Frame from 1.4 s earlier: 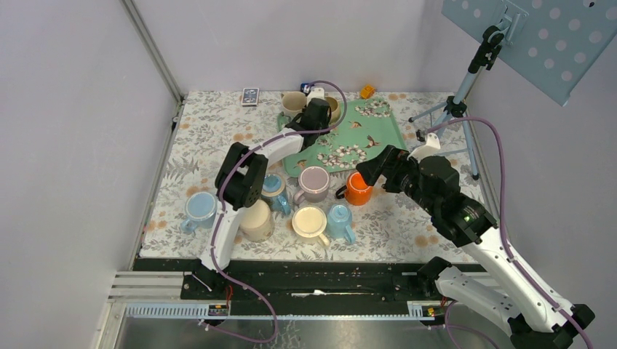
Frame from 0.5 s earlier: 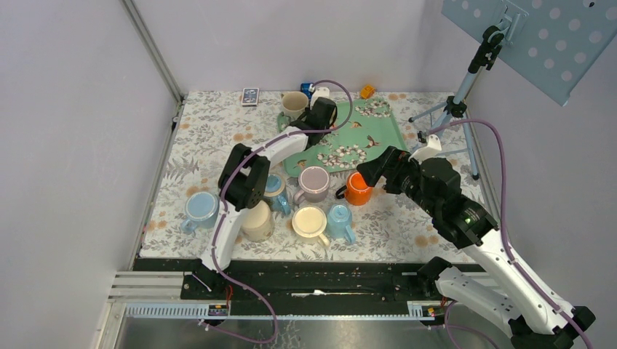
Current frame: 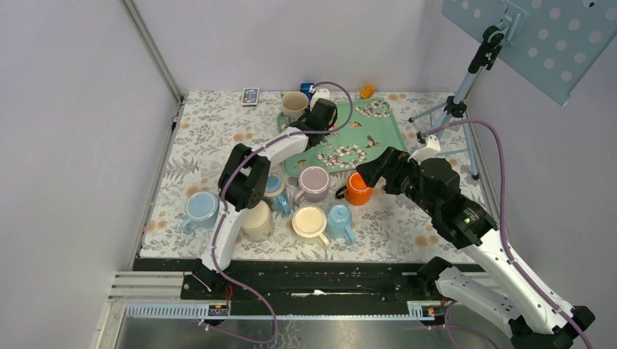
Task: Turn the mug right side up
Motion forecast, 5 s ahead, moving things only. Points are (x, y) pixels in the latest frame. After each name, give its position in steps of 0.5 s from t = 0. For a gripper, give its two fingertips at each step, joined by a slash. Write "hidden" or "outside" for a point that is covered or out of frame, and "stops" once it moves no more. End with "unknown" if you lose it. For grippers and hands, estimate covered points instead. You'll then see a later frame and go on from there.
orange mug: (358, 189) (358, 189) (358, 189) (358, 189) (358, 189) (358, 189) (360, 188) (360, 185) (363, 169) (361, 143) (360, 115)
robot's left gripper: (314, 126)/(320, 126) (309, 119)/(329, 119) (311, 113)/(338, 112) (317, 139)/(341, 142) (336, 171)/(357, 184) (340, 182)/(353, 196) (345, 189)/(352, 198) (349, 191)/(350, 193) (349, 184)/(351, 185) (347, 152)/(349, 153) (350, 131)/(352, 132)
robot's right gripper: (358, 166)/(381, 170) (356, 167)/(379, 171) (355, 173)/(380, 177) (362, 183)/(389, 190) (389, 174)/(416, 184) (392, 172)/(420, 180) (392, 172)/(420, 180) (389, 173)/(417, 180) (374, 179)/(399, 185) (358, 175)/(381, 179) (352, 150)/(361, 157)

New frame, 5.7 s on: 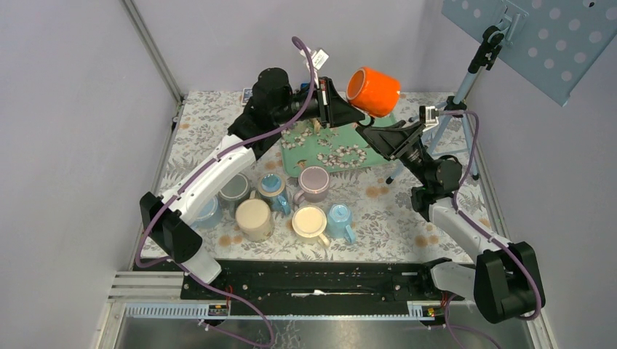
orange mug: (373, 94) (377, 94) (377, 94) (378, 94) (377, 96) (378, 97) (374, 100) (369, 103) (367, 107) (365, 106) (360, 103)
robot's left gripper: (363, 112)/(364, 113) (365, 114)/(366, 114) (365, 116)/(366, 117) (366, 114)/(367, 115) (366, 117)/(367, 117) (366, 118)/(366, 119) (360, 117)/(362, 118) (353, 118)/(360, 122) (334, 131)/(350, 135) (314, 139)/(333, 145) (308, 145)/(327, 153)

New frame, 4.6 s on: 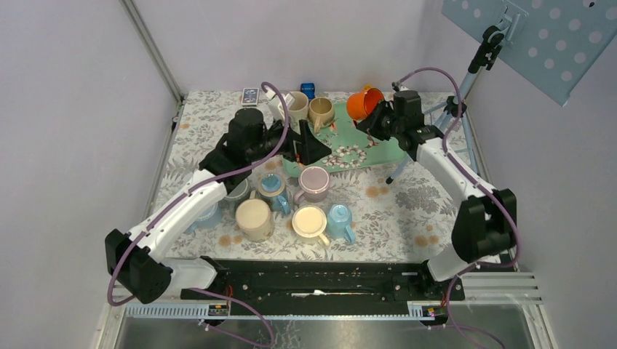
orange mug: (364, 105) (359, 102) (356, 103) (355, 109) (352, 110) stops
robot's left gripper: (312, 143)/(331, 149) (307, 144)/(326, 152) (300, 148)/(320, 156) (297, 150)/(317, 158) (296, 151)/(317, 159) (296, 152)/(317, 160) (297, 155)/(317, 163) (297, 167)/(317, 171) (316, 192)/(341, 198) (330, 216)/(358, 223) (327, 212)/(356, 218)
robot's right gripper: (358, 126)/(362, 128) (356, 121)/(359, 122) (353, 119)/(356, 119) (352, 126)/(355, 127) (349, 127)/(352, 127) (344, 122)/(351, 123) (341, 120)/(355, 121) (341, 119)/(366, 120) (362, 156)/(389, 160) (375, 167)/(402, 174) (381, 164)/(409, 172)

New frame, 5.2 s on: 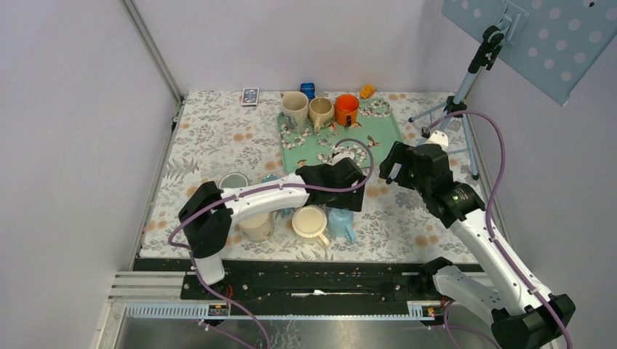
robot's left gripper: (330, 201)/(358, 206) (326, 202)/(354, 207) (331, 222)/(360, 229) (336, 227)/(363, 233) (327, 214)/(355, 219) (328, 204)/(355, 211) (327, 217)/(355, 225) (335, 225)/(363, 233) (340, 220)/(367, 226) (330, 204)/(357, 210) (340, 217)/(359, 222)

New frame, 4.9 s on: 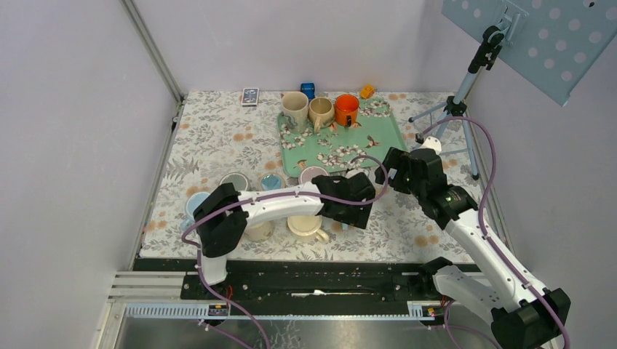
light blue faceted mug: (341, 209) (343, 208) (342, 202) (342, 201) (342, 200) (341, 197) (346, 177) (352, 158) (359, 140) (361, 135) (363, 135)
robot's left gripper: (338, 216)/(361, 223) (339, 212)/(350, 215) (334, 206)/(341, 208) (332, 207)/(340, 209) (335, 207)/(340, 208) (333, 204)/(337, 205) (337, 187)/(341, 188) (345, 168)/(348, 167) (353, 151)/(356, 150) (356, 149)/(358, 148) (357, 148)/(359, 147)
robot's right gripper: (377, 171)/(403, 178) (376, 171)/(402, 178) (376, 170)/(402, 178) (375, 170)/(401, 178) (375, 170)/(401, 178) (373, 171)/(399, 178) (367, 170)/(391, 177) (349, 182)/(364, 187) (347, 168)/(353, 174) (352, 157)/(349, 163) (353, 154)/(350, 157)

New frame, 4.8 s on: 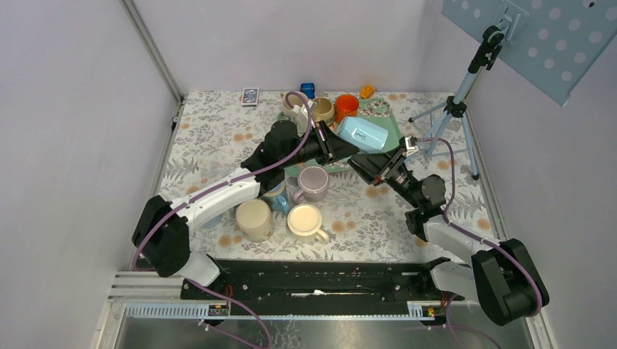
light blue faceted mug: (362, 135) (363, 134) (364, 133) (365, 129) (366, 125) (366, 113) (369, 107) (373, 109) stops
robot's left gripper: (356, 149)/(358, 148) (358, 148)/(360, 147) (357, 149)/(359, 148) (350, 152)/(362, 146) (328, 153)/(348, 152) (310, 160)/(332, 163) (286, 153)/(313, 156) (281, 153)/(308, 155) stops
robot's right gripper: (353, 154)/(349, 158) (352, 156)/(350, 157) (350, 156)/(350, 158) (349, 158)/(350, 159) (353, 154)/(356, 155) (359, 137)/(363, 139) (365, 121)/(369, 123) (371, 123)/(375, 124) (371, 121)/(375, 122) (370, 120)/(374, 121) (368, 116)/(372, 117)

